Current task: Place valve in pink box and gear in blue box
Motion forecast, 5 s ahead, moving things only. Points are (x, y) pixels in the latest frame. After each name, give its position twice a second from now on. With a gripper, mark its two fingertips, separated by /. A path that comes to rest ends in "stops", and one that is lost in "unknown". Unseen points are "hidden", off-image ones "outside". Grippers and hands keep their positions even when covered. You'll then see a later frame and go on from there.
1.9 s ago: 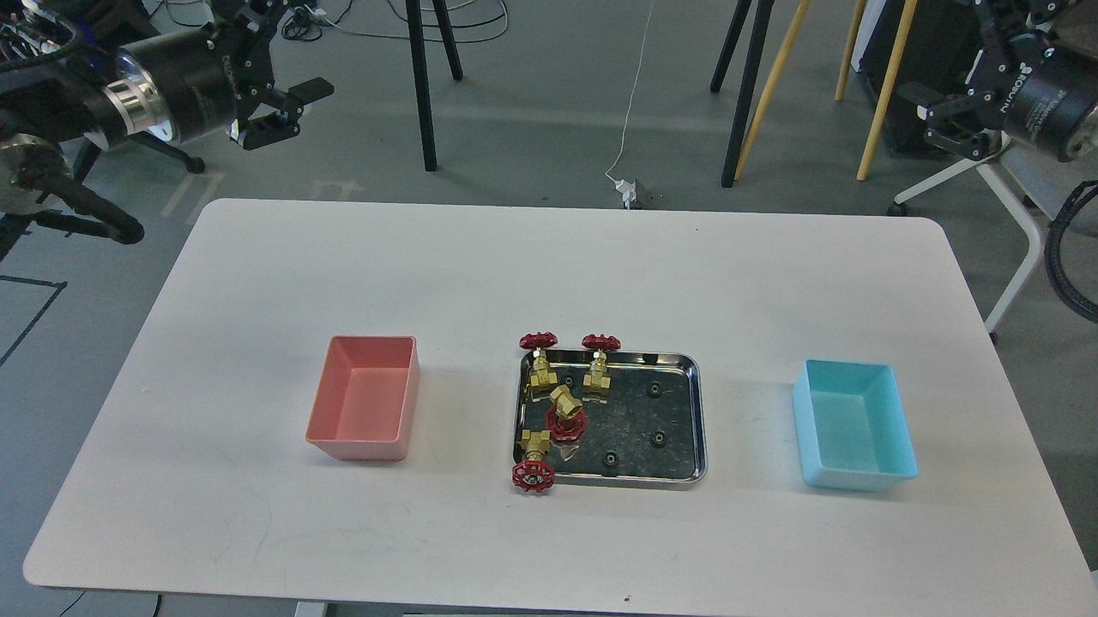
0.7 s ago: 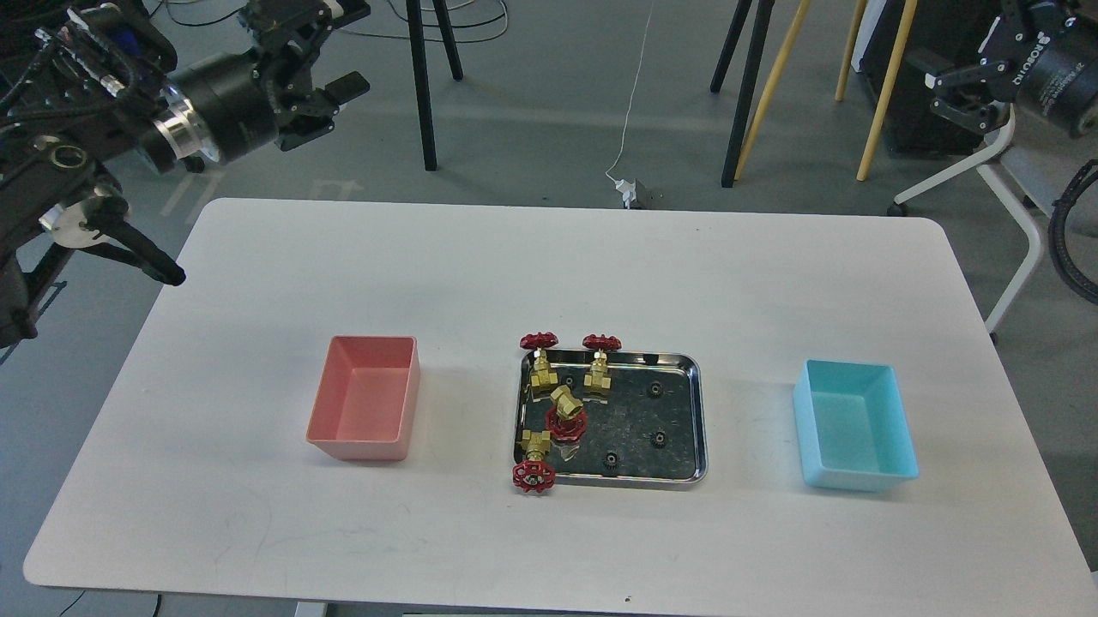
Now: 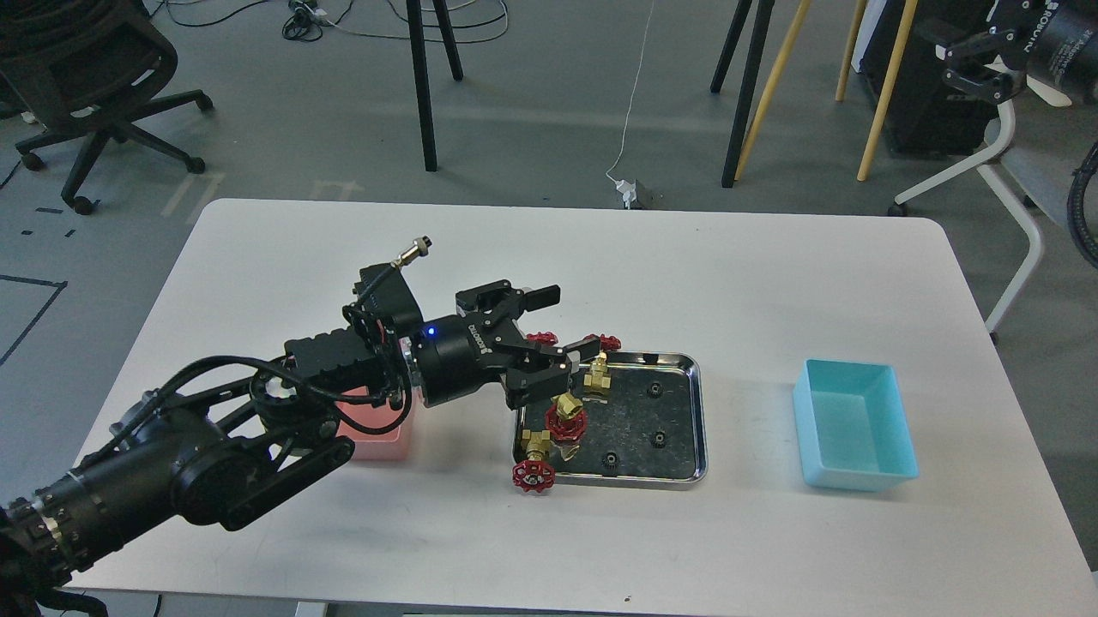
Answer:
brass valve with red handwheel: (566, 413) (566, 413) (566, 413) (566, 413) (574, 403) (584, 389) (468, 355) (381, 347) (374, 386) (380, 399) (386, 403)
robot's left gripper: (591, 354)/(553, 310) (609, 385)/(566, 344) (603, 407)/(560, 371) (598, 414)/(559, 383) (587, 407)/(568, 393) (585, 399)/(577, 393) (480, 303)/(471, 297) (369, 326)/(358, 323) (372, 358)/(334, 347) (350, 313)/(300, 316) outside/(171, 64)
robot's right gripper: outside/(920, 19) outside/(921, 14) outside/(918, 21) outside/(919, 21) outside/(920, 20) outside/(929, 27) outside/(918, 19) outside/(900, 14) outside/(885, 5) outside (716, 27)/(752, 78)

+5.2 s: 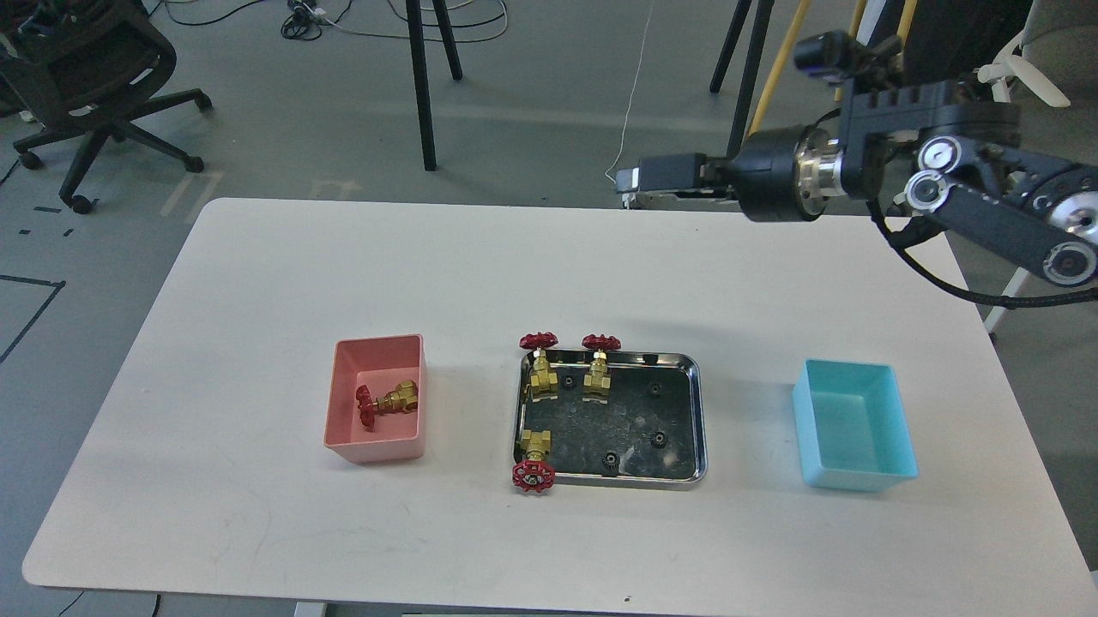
robot's right gripper: (626, 163)/(679, 174) (600, 398)/(643, 356) (607, 442)/(647, 398) (622, 461)/(655, 419) (633, 450)/(657, 415) (621, 455)/(643, 422) (643, 461)/(665, 426) (644, 455)/(657, 433) (636, 452)/(648, 431) (634, 453)/(643, 438) (630, 417)/(634, 411)

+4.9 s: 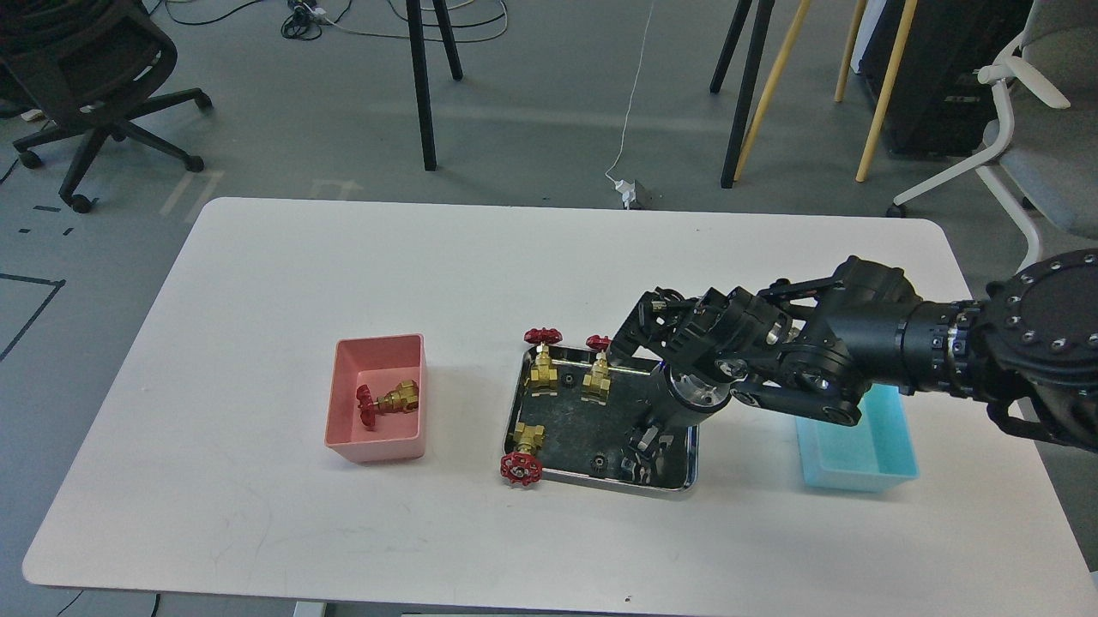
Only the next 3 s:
small black gear: (638, 449) (773, 340) (814, 391) (830, 422) (841, 428) stops
robot's right gripper: (634, 438)/(637, 432) (754, 334)/(760, 330) (855, 396)/(866, 391) (816, 373)/(857, 358) (807, 86)/(838, 112) outside outside/(915, 4)

